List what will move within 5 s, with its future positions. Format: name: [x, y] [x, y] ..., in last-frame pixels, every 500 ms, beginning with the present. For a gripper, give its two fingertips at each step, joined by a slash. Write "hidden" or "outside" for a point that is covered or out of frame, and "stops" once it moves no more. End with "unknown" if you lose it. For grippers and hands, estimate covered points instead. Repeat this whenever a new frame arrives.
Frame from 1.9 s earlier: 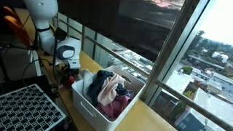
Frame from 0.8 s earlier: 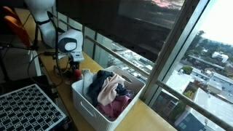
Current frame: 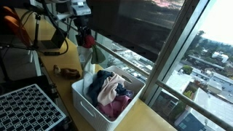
red plush radish with green leaves: [93, 49] [116, 18] [133, 4] [141, 13] [135, 35] [123, 62] [118, 77] [117, 88] stops
white towel: [87, 71] [95, 57] [103, 53] [113, 63] [114, 76] [109, 87] [107, 91] [106, 94] stops
gripper: [88, 47]/[88, 47] [103, 12]/[103, 12] outside outside [126, 39]/[126, 39] [113, 58]/[114, 57] [113, 52]/[118, 47] [99, 41]/[106, 36] [76, 54]/[82, 49] [66, 69]/[72, 64] [64, 77]/[69, 72]

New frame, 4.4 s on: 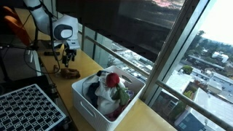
red plush radish with green leaves: [117, 88] [117, 88] [117, 88] [117, 88] [117, 88] [117, 88] [117, 88] [118, 92] [118, 96] stops
white towel: [106, 94] [106, 94] [106, 94] [106, 94] [106, 94] [106, 94] [106, 94] [106, 98] [106, 100] stops
brown plush animal: [67, 72] [68, 72] [72, 71] [82, 65] [98, 59] [106, 54] [108, 63] [107, 85] [110, 90] [110, 90] [109, 88]
gripper: [68, 66]/[73, 61] [63, 77]/[69, 72] [68, 74]/[71, 72] [83, 68]/[83, 68] [99, 61]/[99, 61] [108, 56]/[108, 56] [109, 65]/[109, 65] [107, 87]/[107, 87] [109, 93]/[109, 93] [105, 92]/[109, 87] [103, 81]/[110, 73]

